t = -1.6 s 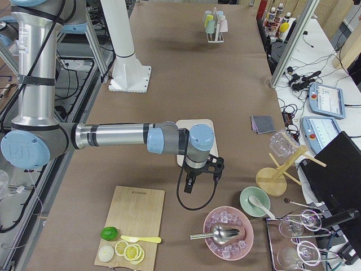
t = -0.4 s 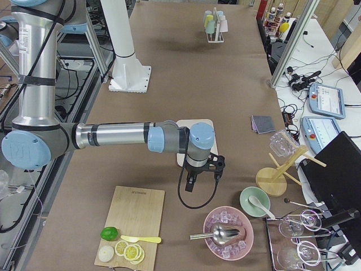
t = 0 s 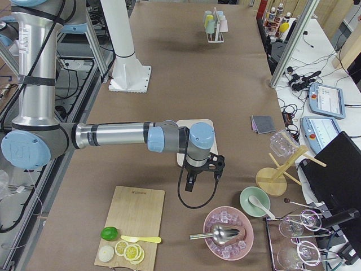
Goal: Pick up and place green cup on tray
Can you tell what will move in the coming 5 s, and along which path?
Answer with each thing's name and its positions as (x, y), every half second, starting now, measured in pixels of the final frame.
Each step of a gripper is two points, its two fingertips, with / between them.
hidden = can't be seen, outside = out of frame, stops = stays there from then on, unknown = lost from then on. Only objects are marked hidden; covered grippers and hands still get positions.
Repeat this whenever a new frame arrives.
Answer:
robot's left gripper: outside outside outside outside/(193, 0) outside/(194, 4) (204, 2)/(195, 8) (204, 8)/(194, 13) (207, 11)/(197, 15) (210, 18)/(199, 20) (210, 25)/(200, 23) (209, 29)/(200, 26)
robot's right gripper: (194, 170)/(189, 188) (193, 170)/(189, 188) (194, 170)/(190, 189) (196, 172)/(193, 190) (197, 172)/(193, 191) (196, 172)/(193, 190) (199, 169)/(196, 187) (202, 167)/(200, 185) (202, 159)/(201, 175) (200, 158)/(200, 174) (199, 159)/(199, 174)

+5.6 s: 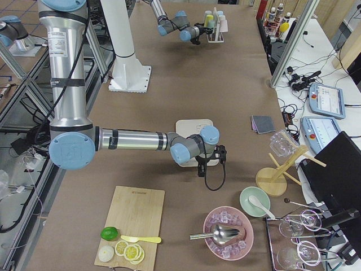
green cup: (210, 27) (210, 27) (210, 27) (211, 26) (211, 25) (212, 21) (213, 17) (214, 13) (216, 11) (217, 19) (216, 28)
cream tray: (196, 142) (196, 142) (196, 142) (197, 142) (199, 133) (203, 111) (205, 92) (198, 84) (192, 77) (188, 78) (187, 80)
robot's left gripper: (210, 32)/(201, 27) (210, 35)/(202, 30) (211, 35)/(203, 31) (210, 34)/(204, 31) (210, 33)/(205, 31) (212, 30)/(206, 27) (211, 22)/(205, 20) (213, 17)/(207, 16) (215, 22)/(208, 22) (217, 25)/(211, 27) (219, 29)/(213, 33)
robot's right gripper: (199, 160)/(200, 175) (200, 160)/(200, 173) (199, 163)/(200, 171) (199, 166)/(199, 167) (200, 156)/(201, 157) (206, 123)/(206, 124) (202, 99)/(202, 100) (196, 92)/(196, 93) (192, 91)/(192, 91) (189, 93)/(189, 93) (187, 94)/(187, 95)

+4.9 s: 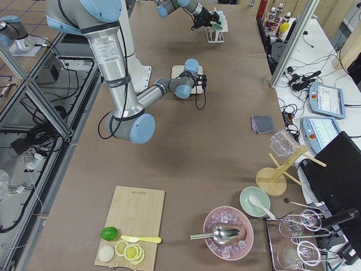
green cup: (217, 26) (212, 36) (204, 43) (196, 52) (188, 61) (189, 64) (194, 71) (193, 73) stops
robot's left gripper: (218, 28)/(213, 32) (214, 36)/(207, 40) (204, 44)/(196, 48) (192, 54)/(183, 57) (190, 62)/(182, 64) (195, 69)/(187, 70) (197, 72)/(189, 74) (195, 74)/(187, 76) (194, 74)/(186, 76) stops
robot's right gripper: (187, 94)/(187, 95) (187, 95)/(186, 104) (192, 120)/(191, 134) (191, 158)/(192, 174) (194, 172)/(196, 190) (195, 182)/(197, 201) (194, 186)/(196, 206) (196, 189)/(196, 209) (197, 189)/(195, 208) (200, 187)/(198, 206) (201, 186)/(200, 205)

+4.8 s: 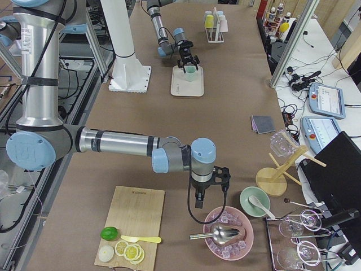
robot's left gripper: (195, 72)/(184, 75) (195, 71)/(183, 74) (198, 68)/(186, 71) (208, 61)/(197, 67) (214, 49)/(205, 57) (215, 39)/(207, 48) (215, 34)/(208, 43) (217, 19)/(212, 25) (212, 3)/(210, 7) outside/(198, 2) outside

